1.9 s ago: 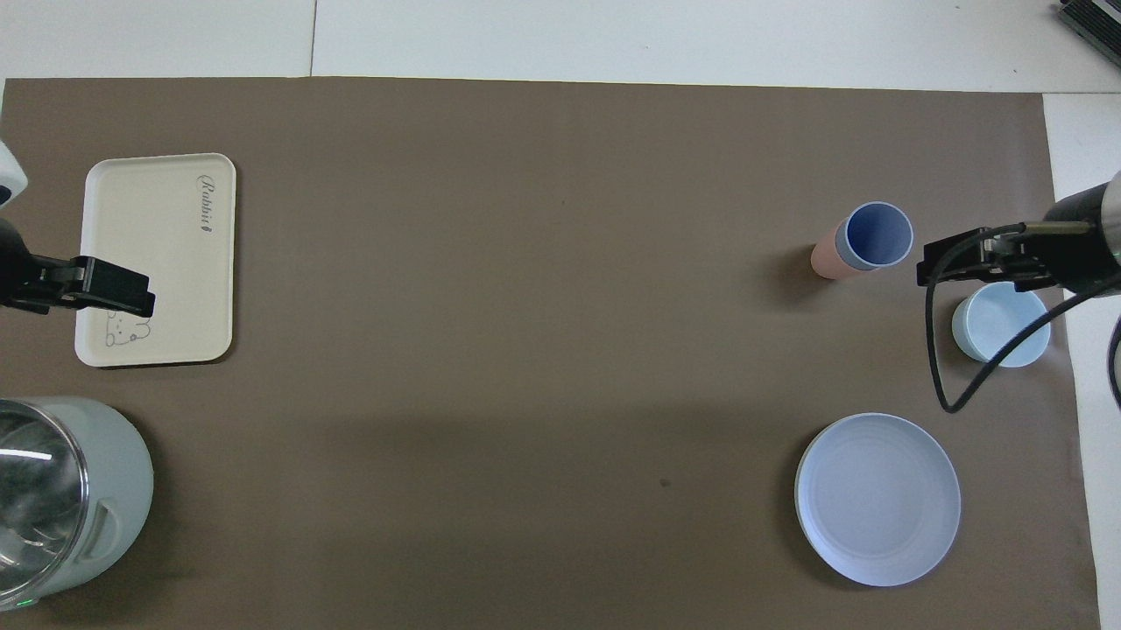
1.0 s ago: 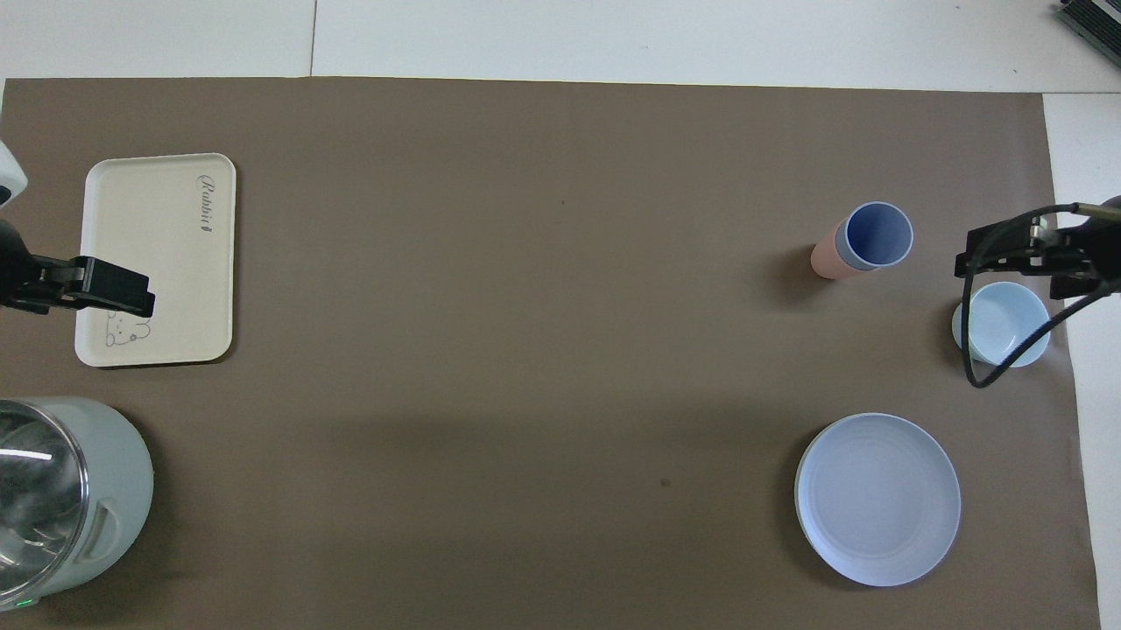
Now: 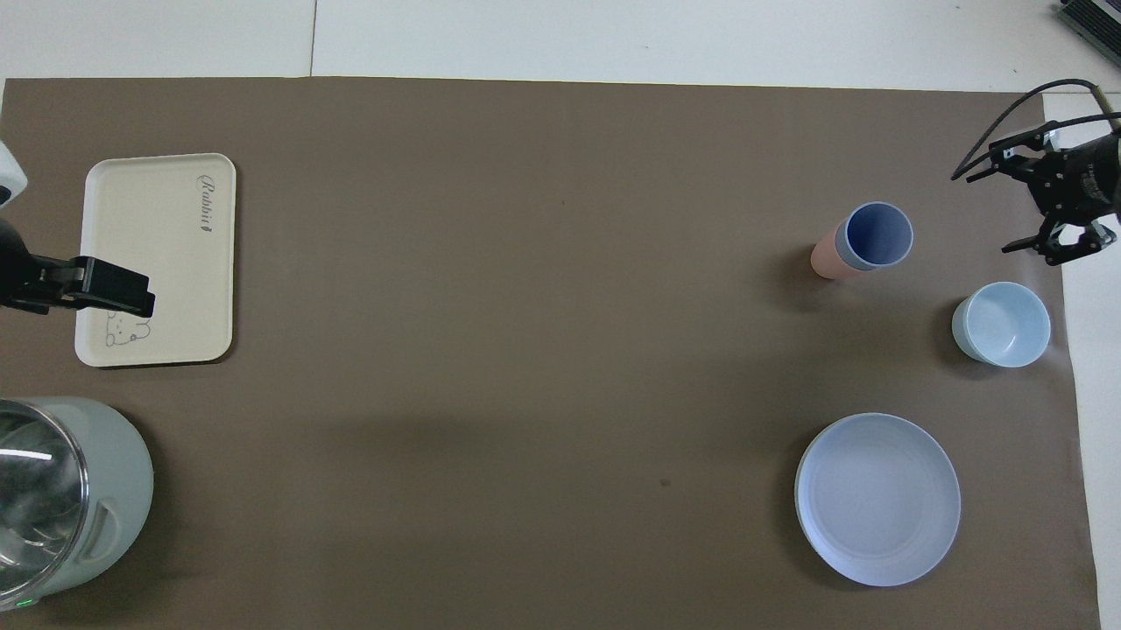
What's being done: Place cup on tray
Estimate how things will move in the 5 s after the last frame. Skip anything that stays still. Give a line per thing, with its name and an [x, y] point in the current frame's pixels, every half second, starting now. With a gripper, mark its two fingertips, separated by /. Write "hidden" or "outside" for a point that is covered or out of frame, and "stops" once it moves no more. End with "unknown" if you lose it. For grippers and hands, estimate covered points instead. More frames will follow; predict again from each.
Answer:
blue cup: [865, 240] [865, 240] [865, 240] [863, 245] [858, 254] [829, 265] [733, 270] [593, 278] [539, 279] stops
pink cup: [849, 248] [849, 248] [849, 248] [848, 252] [845, 257] [816, 267] [727, 272] hidden hidden hidden hidden
robot's left gripper: [143, 304]/[45, 303] [143, 304]/[45, 303] [143, 304]/[45, 303] [143, 304]/[45, 303] [143, 304]/[45, 303] [143, 304]/[45, 303] [143, 304]/[45, 303] [213, 302]/[112, 305] [453, 304]/[376, 336] [505, 265]/[456, 303] [535, 271]/[500, 299]
robot's right gripper: [1009, 243]/[974, 179] [943, 243]/[926, 180] [882, 251]/[869, 192] [856, 274]/[842, 216] [842, 288]/[828, 228] [820, 293]/[809, 243] [725, 301]/[708, 249] [590, 315]/[576, 258] [550, 313]/[542, 254] [552, 304]/[545, 245] [553, 304]/[545, 245]

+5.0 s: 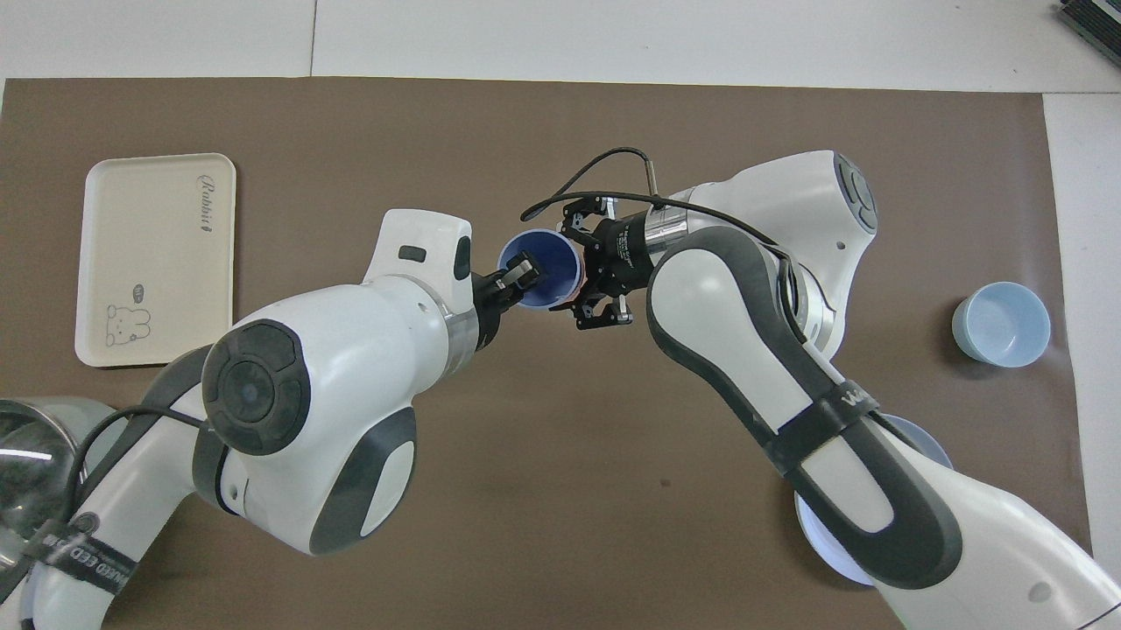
blue cup: [541, 271] [540, 263] [448, 254] [253, 240] [128, 238] [136, 259] [151, 266] [154, 257] stops
pink cup: hidden [554, 270] [571, 255] [671, 227] [794, 217] [833, 228] [837, 237] stops
robot's left gripper: [536, 271]/[499, 300] [517, 278]/[513, 281] [426, 276]/[422, 279] [187, 237]/[183, 239] [63, 243]/[59, 245] [109, 262]/[106, 263] [112, 264]/[99, 267] [84, 243]/[13, 241] [179, 302]/[95, 290] [238, 319]/[150, 314] [190, 293]/[95, 290]
robot's right gripper: [553, 304]/[545, 245] [556, 298]/[550, 239] [563, 294]/[558, 235] [656, 250]/[664, 195] [779, 248]/[795, 201] [814, 257]/[831, 214] [816, 268]/[833, 219] [840, 275]/[859, 219] [922, 307]/[903, 249] [981, 314]/[923, 279] [969, 322]/[893, 303]

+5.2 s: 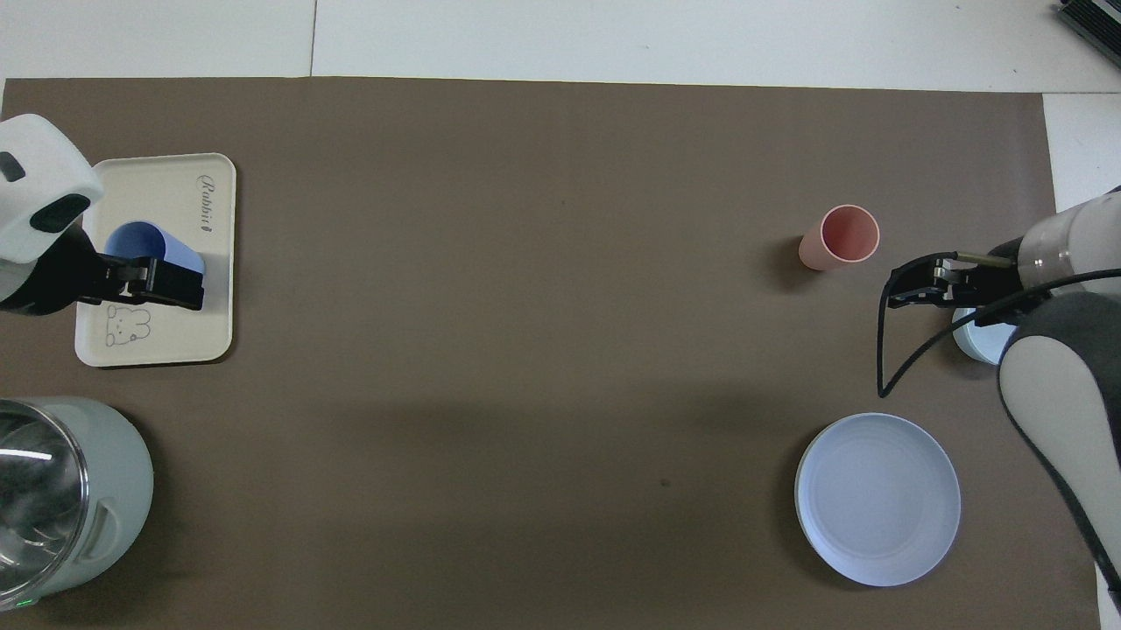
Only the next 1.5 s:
robot's left gripper: [193, 297]/[99, 293] [146, 307]/[47, 303] [140, 313]/[39, 306] unknown
robot's right gripper: [974, 316]/[893, 299] [1023, 290]/[931, 274] [1043, 299]/[946, 287] unknown

